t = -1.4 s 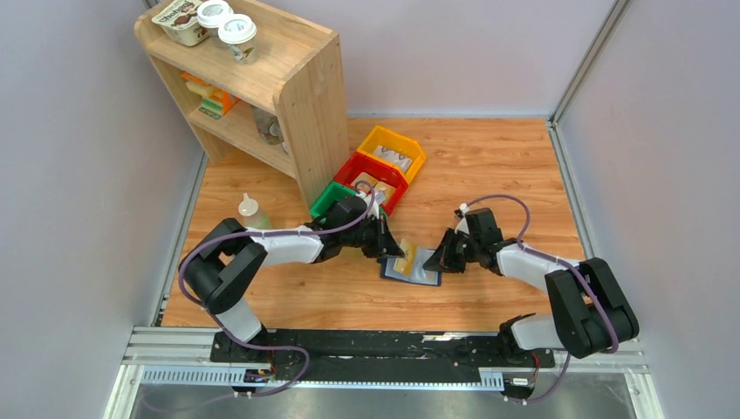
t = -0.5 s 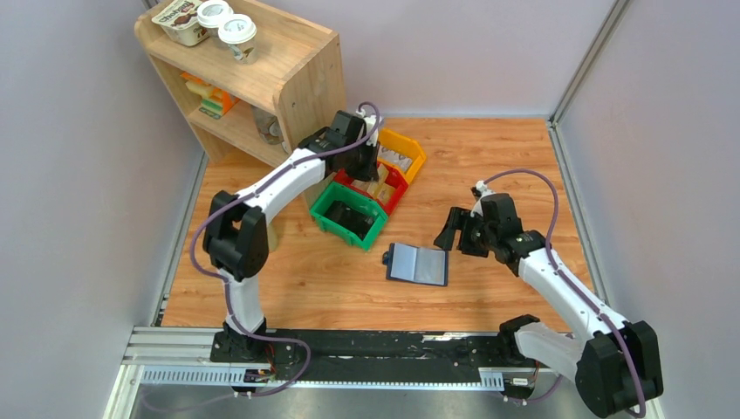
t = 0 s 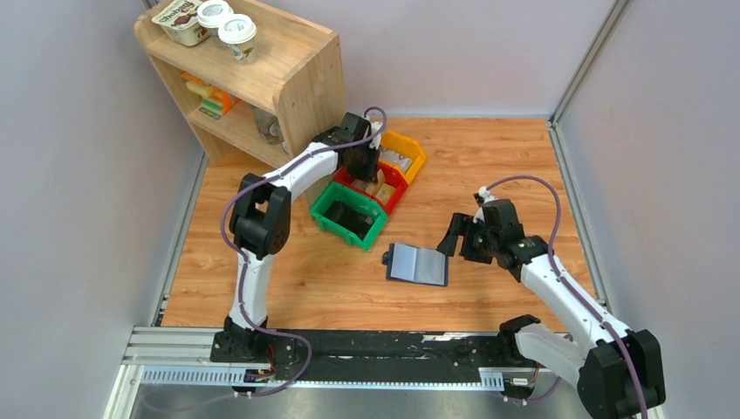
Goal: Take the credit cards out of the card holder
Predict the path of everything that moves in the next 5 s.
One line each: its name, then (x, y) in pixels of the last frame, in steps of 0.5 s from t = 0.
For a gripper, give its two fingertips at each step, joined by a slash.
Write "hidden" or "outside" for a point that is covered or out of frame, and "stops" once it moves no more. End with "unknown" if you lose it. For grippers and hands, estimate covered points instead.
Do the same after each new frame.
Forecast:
robot's left gripper: (376, 182)/(376, 182) (368, 180)/(382, 182) (389, 215)/(403, 221) (392, 266)/(401, 270) (401, 271)/(408, 273) (408, 274)/(414, 276) (403, 275)/(411, 277) (402, 274)/(410, 276) (406, 274)/(410, 275) stops
robot's right gripper: (439, 248)/(463, 252) (440, 254)/(461, 259) (439, 255)/(456, 261) (434, 261)/(446, 265) (433, 264)/(443, 268) (422, 264)/(431, 267) (408, 261)/(417, 263) (427, 252)/(444, 255) (431, 261)/(449, 265) (421, 263)/(435, 266) (412, 263)/(423, 266)

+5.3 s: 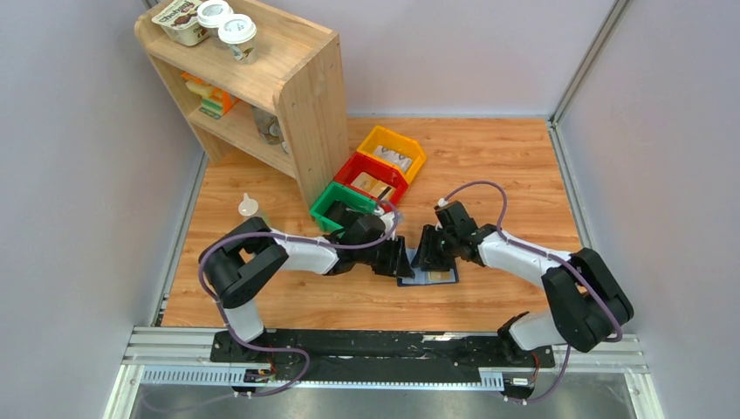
robot's left gripper: (405, 273)/(413, 274) (392, 256)/(403, 258) (381, 247)/(393, 248) (400, 240)/(411, 242) (417, 259)/(428, 258) (419, 257)/(430, 255) (421, 261)/(431, 258) (426, 258)/(433, 256) (432, 252)/(435, 251) (438, 250)/(442, 249) (428, 257)/(435, 256)
robot's right gripper: (412, 265)/(422, 268) (406, 258)/(416, 260) (391, 240)/(408, 241) (440, 243)/(450, 245) (443, 256)/(445, 257) (446, 264)/(448, 265) stops

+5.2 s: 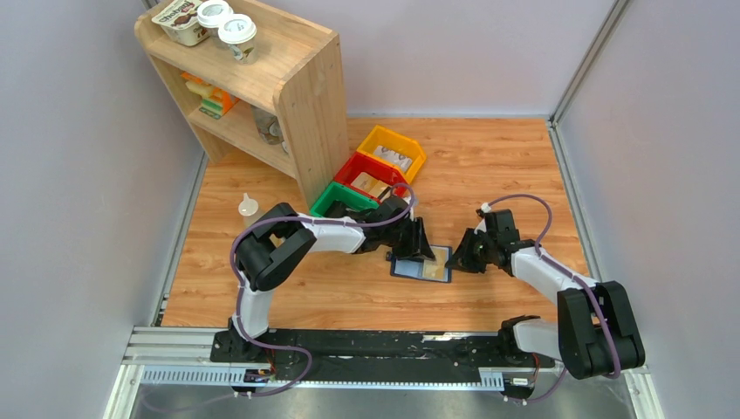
gold credit card: (435, 264) (434, 264) (434, 265) (434, 266) (434, 265) (433, 264) (432, 262) (426, 263) (420, 262) (404, 257) (383, 204)
robot's left gripper: (425, 261)/(434, 259) (422, 263)/(439, 259) (424, 267)/(427, 266) (425, 269)/(427, 268) (429, 264)/(432, 263) (430, 266)/(440, 261) (432, 260)/(436, 258) (424, 263)/(427, 261) (419, 264)/(419, 264) (402, 259)/(402, 259) (373, 189)/(373, 189)

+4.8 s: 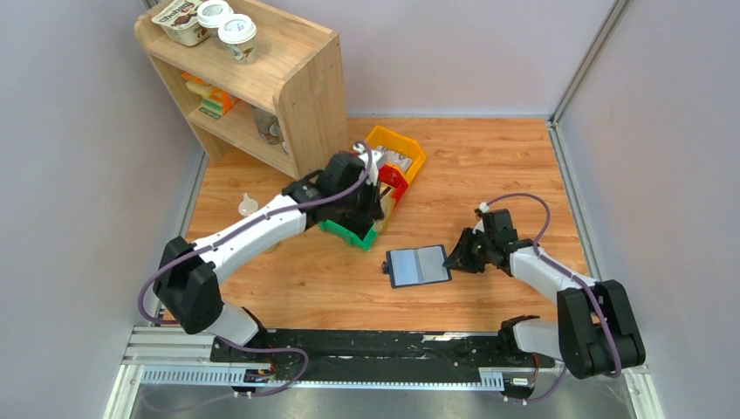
gold credit card: (385, 212) (378, 189) (377, 180) (378, 185) (379, 189) hidden (379, 190) stops
robot's left gripper: (383, 216)/(383, 216) (372, 183)/(372, 183) (377, 177)/(377, 177) (379, 186)/(379, 186) (373, 179)/(384, 183) (386, 199)/(397, 203) (391, 263)/(400, 265) (396, 274)/(399, 275) (403, 274)/(404, 275) (400, 272)/(404, 273) (389, 251)/(400, 253)
robot's right gripper: (445, 263)/(449, 265) (445, 254)/(461, 260) (448, 254)/(465, 260) (448, 255)/(466, 261) (447, 254)/(464, 261) (440, 255)/(453, 259) (431, 258)/(444, 261) (431, 262)/(442, 264) (424, 258)/(433, 259) (409, 265)/(419, 266) (408, 260)/(421, 261)

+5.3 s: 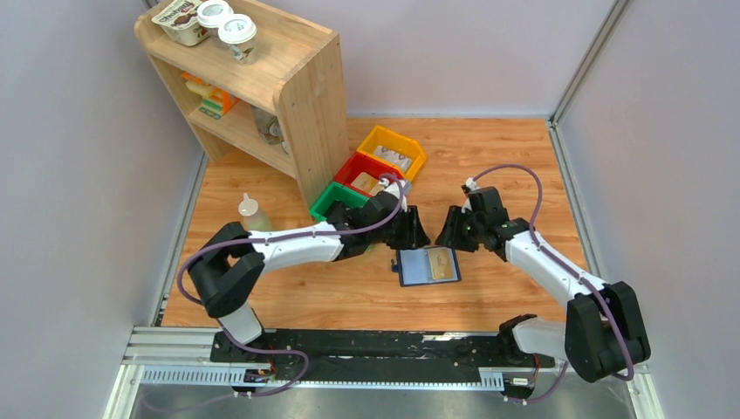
dark blue card holder: (428, 266) (427, 266) (426, 265) (424, 261) (423, 259) (420, 261) (415, 264) stops
gold credit card: (441, 264) (439, 264) (438, 264) (438, 261) (437, 260) (433, 262) (427, 264) stops
robot's left gripper: (419, 242)/(430, 242) (425, 259)/(435, 258) (426, 260)/(436, 258) (430, 254)/(435, 253) (431, 253)/(432, 252) (426, 255)/(427, 255) (416, 258)/(416, 258) (407, 261)/(407, 261) (414, 259)/(419, 258) stops
robot's right gripper: (437, 242)/(447, 244) (445, 260)/(452, 261) (443, 261)/(450, 263) (442, 262)/(449, 264) (441, 262)/(447, 264) (439, 262)/(444, 264) (436, 260)/(440, 262) (436, 260)/(440, 262) (438, 256)/(441, 257) (435, 259)/(435, 259) (433, 259)/(434, 259)

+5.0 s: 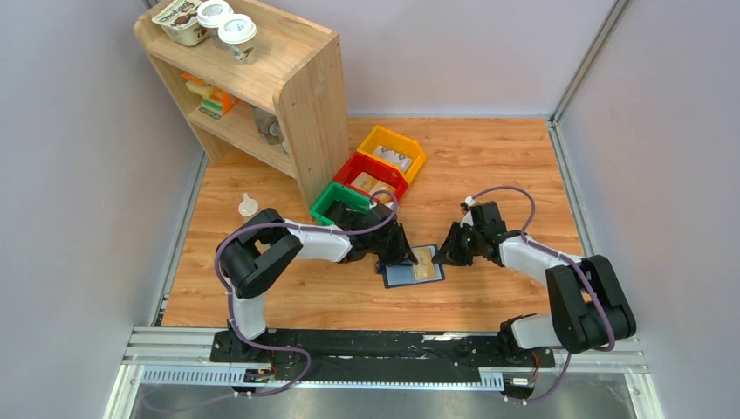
gold credit card: (423, 264) (423, 264) (420, 265) (417, 265) (414, 266) (413, 267) (415, 267) (408, 266) (395, 250) (376, 208) (367, 179)
robot's left gripper: (414, 263)/(417, 262) (415, 262)/(415, 262) (406, 265)/(406, 265) (403, 266)/(403, 266) (404, 265)/(404, 265) (400, 267)/(408, 264) (406, 266)/(416, 260) (405, 263)/(405, 263) (387, 259)/(387, 259) (368, 196)/(368, 196) (366, 171)/(366, 171)
robot's right gripper: (433, 259)/(434, 259) (434, 259)/(434, 260) (435, 260)/(435, 260) (436, 260)/(437, 260) (427, 255)/(428, 255) (425, 263)/(426, 263) (426, 263)/(427, 263) (428, 262)/(428, 262) (432, 262)/(433, 262) (438, 242)/(454, 249) (448, 250)/(468, 257)

